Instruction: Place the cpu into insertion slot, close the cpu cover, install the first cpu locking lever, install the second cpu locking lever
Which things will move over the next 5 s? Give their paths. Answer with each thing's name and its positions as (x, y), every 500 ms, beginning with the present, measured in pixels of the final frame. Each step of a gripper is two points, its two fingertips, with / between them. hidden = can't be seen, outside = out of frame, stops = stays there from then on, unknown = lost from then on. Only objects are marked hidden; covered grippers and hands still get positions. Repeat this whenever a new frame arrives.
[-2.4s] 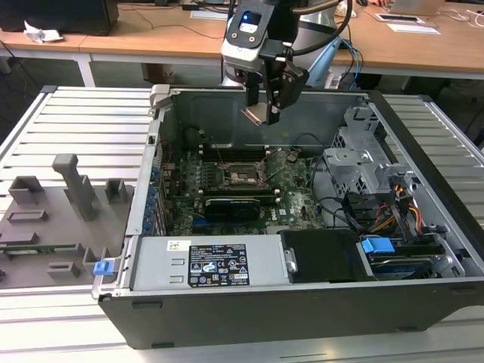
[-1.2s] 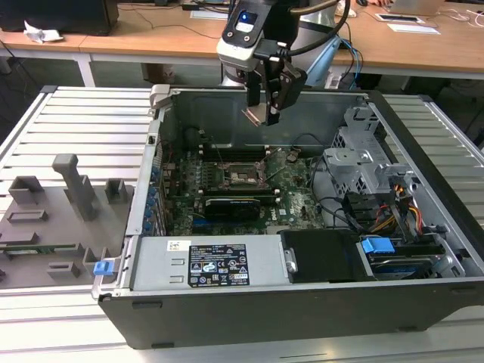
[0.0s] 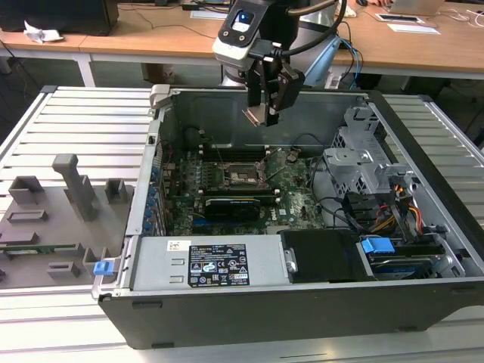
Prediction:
silver CPU chip: (261, 114) (262, 114) (262, 115) (262, 115) (262, 115) (262, 116) (262, 116) (261, 117) (260, 118) (259, 120) (258, 123)
gripper: (270, 126)/(255, 111) (270, 127)/(255, 111) (269, 127)/(256, 111) (269, 127)/(256, 112) (269, 128)/(256, 112) (268, 128)/(257, 112) (268, 129)/(257, 113) (267, 131)/(258, 114) (265, 132)/(256, 115) (264, 132)/(255, 116) (262, 136)/(254, 119)

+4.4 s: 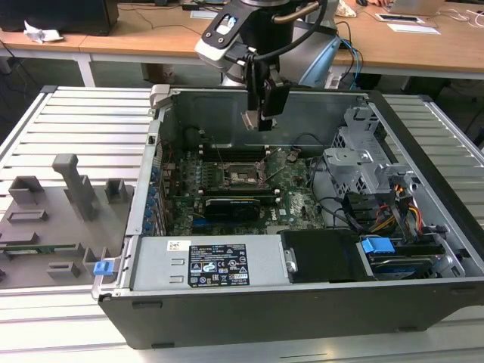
silver CPU chip: (259, 119) (258, 123) (258, 127) (257, 131) (256, 135) (256, 136) stops
gripper: (264, 132)/(255, 115) (263, 135)/(254, 118) (262, 138)/(255, 121) (260, 142)/(255, 125) (259, 147)/(254, 130) (258, 148)/(253, 132) (258, 149)/(253, 132) (258, 149)/(253, 133) stops

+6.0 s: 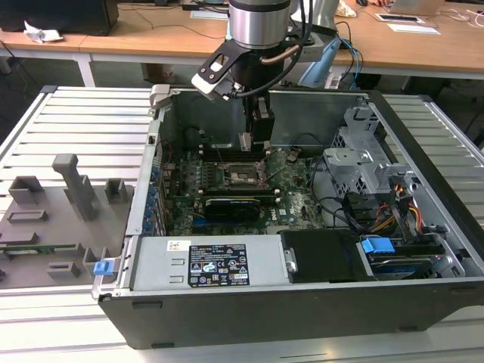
silver CPU chip: (254, 141) (254, 141) (254, 142) (254, 143) (253, 144) (253, 147) (252, 149) (250, 152) (249, 154) (246, 155) (244, 158)
gripper: (257, 153)/(252, 137) (257, 154)/(252, 138) (256, 155)/(252, 138) (256, 156)/(252, 140) (256, 157)/(252, 141) (256, 159)/(252, 142) (255, 162)/(251, 146) (252, 166)/(248, 150) (251, 167)/(247, 151) (247, 168)/(244, 152) (247, 171)/(243, 155)

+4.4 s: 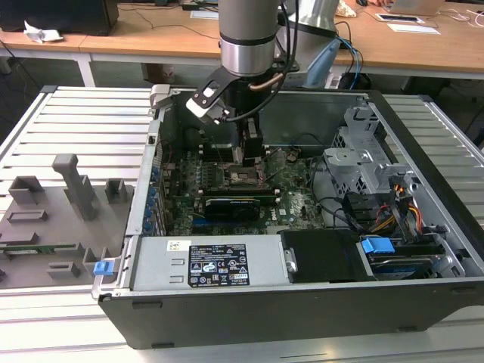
silver CPU chip: (246, 155) (245, 157) (244, 159) (244, 160) (244, 163) (244, 166) (243, 168) stops
gripper: (248, 167)/(244, 151) (247, 170)/(243, 154) (246, 171)/(243, 156) (246, 172)/(243, 156) (246, 175)/(242, 159) (245, 178)/(242, 162) (245, 180)/(242, 164) stops

